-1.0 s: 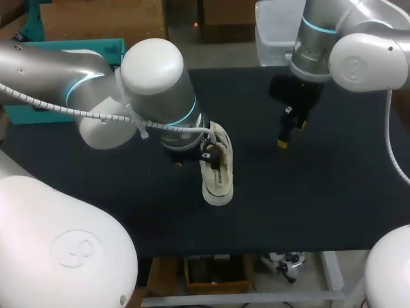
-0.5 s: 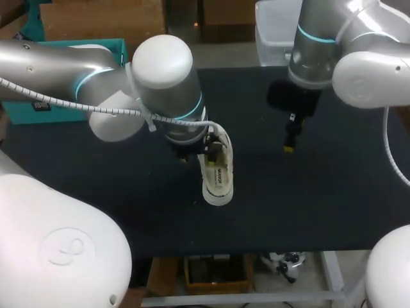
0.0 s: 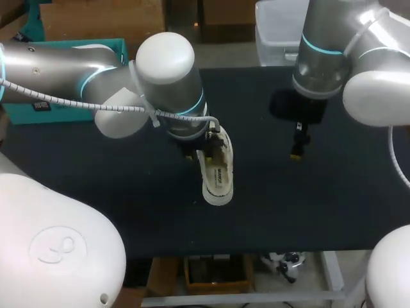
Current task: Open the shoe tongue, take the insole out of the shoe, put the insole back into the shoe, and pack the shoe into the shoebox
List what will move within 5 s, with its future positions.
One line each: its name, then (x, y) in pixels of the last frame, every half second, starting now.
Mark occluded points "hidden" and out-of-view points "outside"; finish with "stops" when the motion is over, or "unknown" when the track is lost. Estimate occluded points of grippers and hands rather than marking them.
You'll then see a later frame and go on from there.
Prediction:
black and white canvas sneaker: (217, 163) (216, 162) (206, 154) (181, 132) (141, 100) (85, 66) (57, 55) (58, 54) (65, 63) (74, 79) (74, 79)
robot's left gripper: (199, 154) (201, 152) (202, 150) (178, 127) (131, 80) (72, 40) (44, 34) (49, 35) (57, 45) (63, 47) (64, 43)
robot's right gripper: (298, 139) (307, 143) (314, 146) stops

